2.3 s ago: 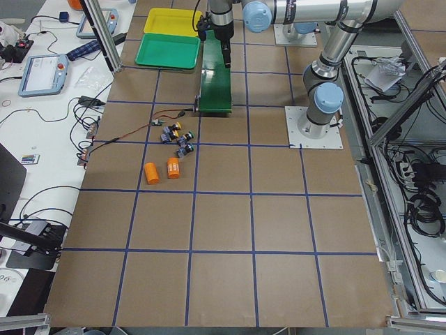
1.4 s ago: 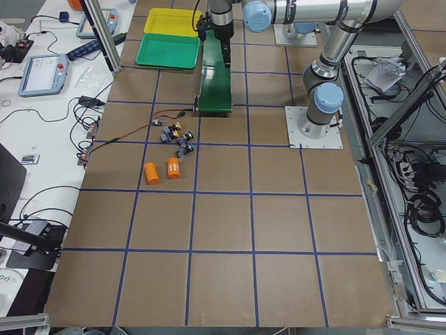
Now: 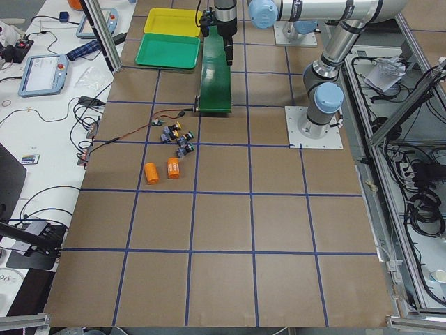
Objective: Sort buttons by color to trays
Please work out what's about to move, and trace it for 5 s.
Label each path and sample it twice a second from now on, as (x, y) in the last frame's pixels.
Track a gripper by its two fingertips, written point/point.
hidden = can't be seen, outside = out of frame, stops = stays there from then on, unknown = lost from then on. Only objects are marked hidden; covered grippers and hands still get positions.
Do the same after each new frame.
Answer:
robot's left gripper: (230, 65)/(228, 51) (229, 66)/(228, 52) (227, 66)/(226, 52) (222, 67)/(221, 52) (218, 71)/(216, 56) (212, 84)/(209, 68) (202, 111)/(197, 95) (184, 138)/(179, 123) (165, 153)/(161, 137) (155, 163)/(152, 146) (151, 173)/(148, 155)

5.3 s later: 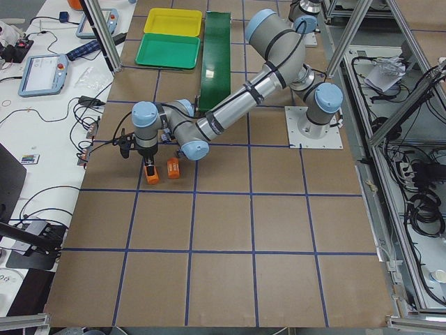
plain orange cylinder: (151, 173) (151, 173) (151, 173) (151, 173) (151, 173) (151, 172) (160, 152) (175, 121) (190, 90) (198, 92) (206, 94)
robot's left gripper: (151, 175)/(148, 157) (151, 178)/(149, 160) (152, 179)/(149, 162) (151, 180)/(149, 163) (152, 181)/(150, 164) (153, 181)/(151, 164) (151, 160)/(151, 144) (164, 112)/(167, 96) (190, 100)/(192, 85) (203, 100)/(205, 85) (209, 102)/(210, 88)

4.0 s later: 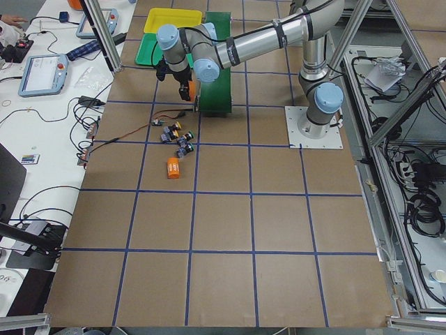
plain orange cylinder: (190, 90) (197, 92) (205, 94) (210, 94) (212, 93) (213, 92) (214, 89) (214, 87) (214, 85) (214, 83) (214, 81)
robot's left gripper: (189, 100)/(191, 85) (203, 99)/(205, 85) (209, 102)/(210, 88) (209, 103)/(211, 88) (207, 100)/(209, 84) (190, 108)/(192, 92) (171, 140)/(174, 124) (164, 155)/(167, 138) (163, 162)/(166, 145) (167, 172)/(169, 155) (169, 174)/(171, 157)

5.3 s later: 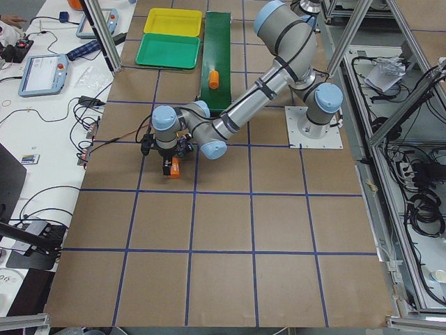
plain orange cylinder: (214, 80) (214, 77) (214, 75) (215, 73) hidden hidden hidden (215, 64) hidden hidden hidden
orange cylinder with white print: (173, 167) (173, 167) (172, 163) (174, 153) (188, 117) (198, 97) (205, 97) (212, 96) (213, 94) (213, 92) hidden
robot's left gripper: (169, 174)/(171, 157) (171, 175)/(173, 158) (171, 176)/(173, 160) (170, 163)/(172, 147) (181, 122)/(184, 107) (202, 104)/(204, 90) (208, 102)/(211, 89) (211, 102)/(214, 88) (205, 97)/(208, 82) (192, 113)/(192, 97) (177, 133)/(178, 118)

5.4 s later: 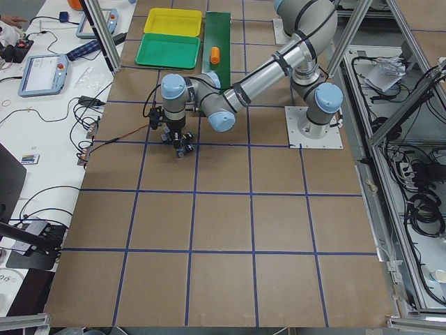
plain orange cylinder: (215, 55) (215, 53) (215, 51) hidden hidden hidden hidden hidden hidden hidden (216, 36)
orange cylinder with white print: hidden hidden (214, 82) (214, 80) (214, 78) (214, 76) hidden hidden hidden hidden (215, 65)
green push button: (185, 150) (185, 150) (185, 150) (188, 139) (192, 123) (197, 108) (202, 100) (207, 99) (213, 97) (214, 96) (215, 93)
robot's left gripper: (178, 148)/(177, 134) (180, 154)/(179, 141) (181, 158)/(180, 145) (182, 159)/(181, 148) (181, 152)/(180, 146) (188, 119)/(189, 113) (202, 98)/(203, 92) (205, 99)/(207, 94) (208, 100)/(210, 94) (206, 101)/(209, 86) (197, 115)/(198, 100)

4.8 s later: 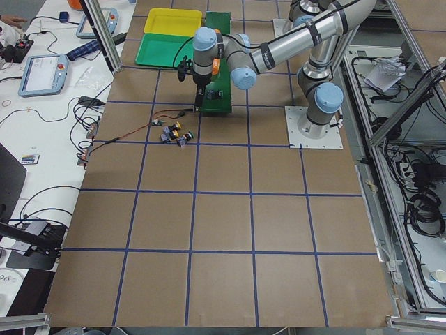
plain orange cylinder: (216, 37) (216, 35) (216, 33) (216, 32) (216, 30) (216, 29) (216, 27) (216, 25) (217, 23) stops
orange cylinder with white print: (215, 66) (215, 64) (215, 62) (215, 60) (215, 58) (215, 56) hidden hidden hidden hidden hidden
green push button: (215, 94) (215, 92) (215, 89) (215, 87) (215, 85) (215, 83) hidden hidden hidden hidden hidden
green push button: (185, 139) (185, 139) (185, 139) (185, 139) (185, 139) (186, 139) (188, 130) (192, 114) (195, 98) (200, 95) (204, 96)
robot's left gripper: (199, 107)/(202, 92) (192, 129)/(191, 113) (180, 141)/(180, 124) (176, 146)/(175, 131) (178, 147)/(177, 135) (180, 148)/(178, 136) (181, 146)/(181, 140) (180, 137)/(180, 130) (186, 104)/(187, 98) (194, 96)/(197, 91) (201, 101)/(203, 95)

